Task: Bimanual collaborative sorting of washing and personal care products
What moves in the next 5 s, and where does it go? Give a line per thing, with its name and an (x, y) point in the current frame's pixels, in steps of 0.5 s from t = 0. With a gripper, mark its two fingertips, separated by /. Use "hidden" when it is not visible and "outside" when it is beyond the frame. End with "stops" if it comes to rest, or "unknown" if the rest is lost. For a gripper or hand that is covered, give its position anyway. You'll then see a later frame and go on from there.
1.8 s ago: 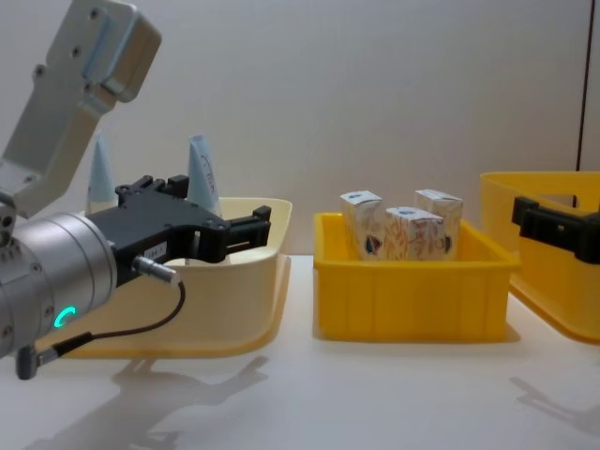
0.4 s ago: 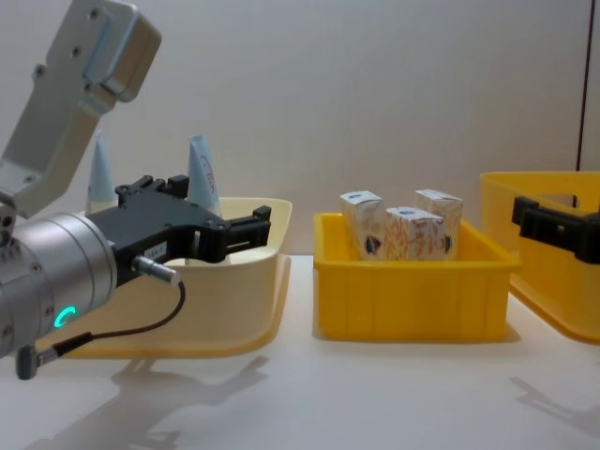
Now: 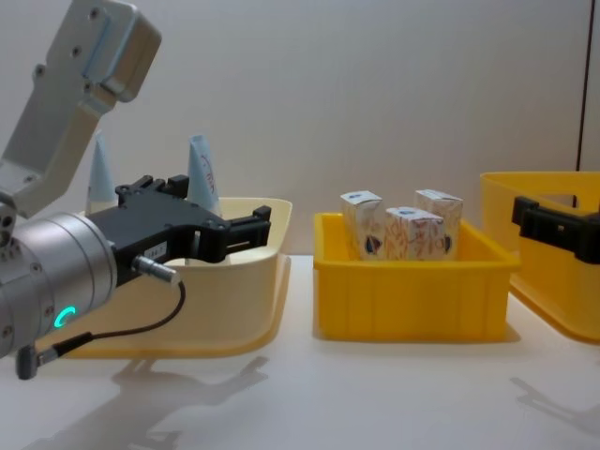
blue and white cleanser tube: (205, 220) (205, 220) (205, 220) (205, 220) (207, 219) (210, 217) (213, 216) (218, 165) (228, 114) (270, 77) (335, 77)
left gripper: (181, 187)/(263, 223) (157, 184)/(240, 214) (136, 193)/(215, 212) (146, 198)/(220, 211) (164, 200)/(222, 209) (185, 202)/(222, 207) (205, 203)/(223, 205) (211, 148)/(227, 150) (222, 93)/(236, 95) (258, 54)/(274, 53) (323, 53)/(339, 51)

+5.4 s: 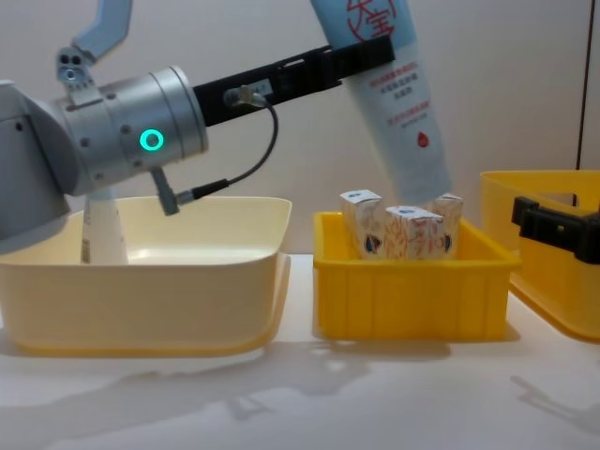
blue and white cleanser tube: (386, 78) (414, 82) (423, 82) (424, 82) (425, 82) (426, 82) (424, 83) (422, 83) (427, 82) (448, 77) (515, 59)
left gripper: (374, 53)/(391, 49) (402, 54)/(418, 51) (411, 53)/(427, 51) (412, 54)/(428, 51) (413, 54)/(429, 51) (413, 54)/(430, 52) (413, 54)/(430, 52) (413, 54)/(430, 52) (407, 57)/(435, 50) (388, 62)/(446, 45) (366, 61)/(452, 42)
right gripper: (519, 213)/(598, 200) (513, 206)/(596, 194) (493, 179)/(578, 169) (466, 174)/(553, 156) (439, 168)/(527, 144) (412, 163)/(502, 131) (409, 161)/(482, 134) (406, 158)/(463, 137) (411, 156)/(464, 137) (433, 151)/(485, 134) (497, 130)/(544, 115)

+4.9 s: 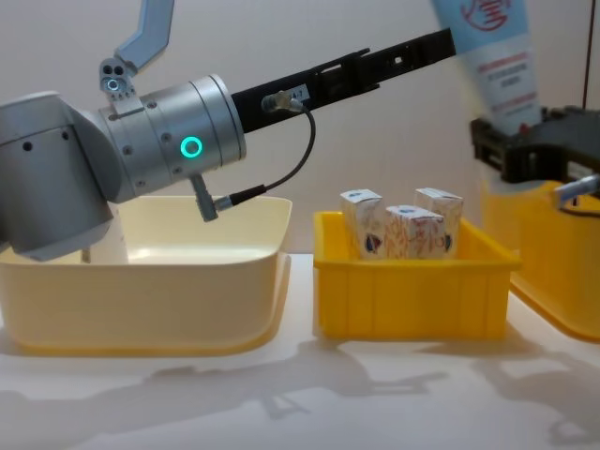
blue and white cleanser tube: (495, 66) (592, 33) (595, 76) (598, 119) hidden hidden hidden hidden hidden hidden hidden
left gripper: (366, 61)/(452, 42) (366, 61)/(452, 42) (366, 61)/(452, 42) (366, 61)/(452, 42) (366, 61)/(452, 42) (366, 61)/(452, 42) (365, 62)/(451, 44) (364, 68)/(449, 51) (362, 74)/(447, 58) (345, 118)/(417, 113) (306, 157)/(377, 165)
right gripper: (477, 137)/(530, 122) (575, 102)/(598, 90) outside outside outside outside outside outside outside (555, 166)/(598, 157) (526, 203)/(598, 191)

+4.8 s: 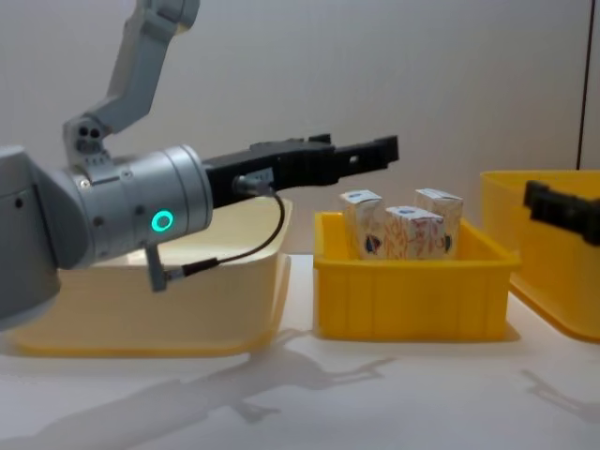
white soap box with red pattern: (414, 260) (414, 260) (414, 260) (414, 260) (414, 260) (414, 260) (414, 260) (414, 260) (414, 260) (410, 254) (419, 209)
left gripper: (323, 145)/(393, 149) (279, 173)/(352, 189) (227, 188)/(304, 217) (184, 187)/(266, 223) stops
right gripper: (531, 197)/(598, 185) (519, 213)/(598, 200) (518, 213)/(598, 200) (494, 205)/(580, 192) (463, 190)/(547, 176) (432, 180)/(511, 169) (408, 199)/(483, 186) (386, 218)/(460, 204) (377, 232)/(442, 219) (387, 227)/(427, 221) (399, 179)/(434, 175)

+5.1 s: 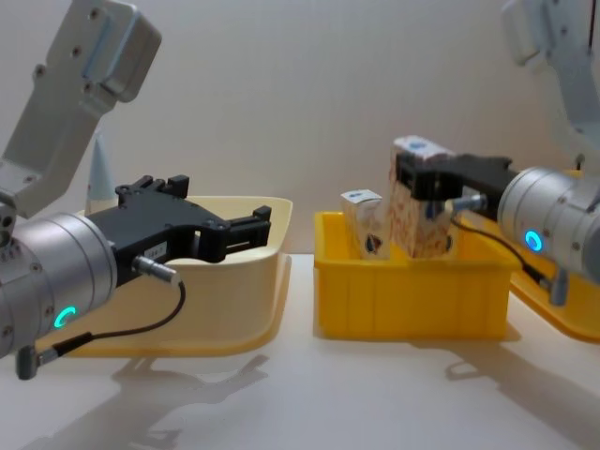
white soap box with red pattern: (421, 198) (501, 103) (583, 18) hidden hidden hidden hidden hidden hidden hidden hidden
right gripper: (401, 168)/(437, 164) (487, 69)/(524, 66) outside outside outside outside outside outside outside outside outside

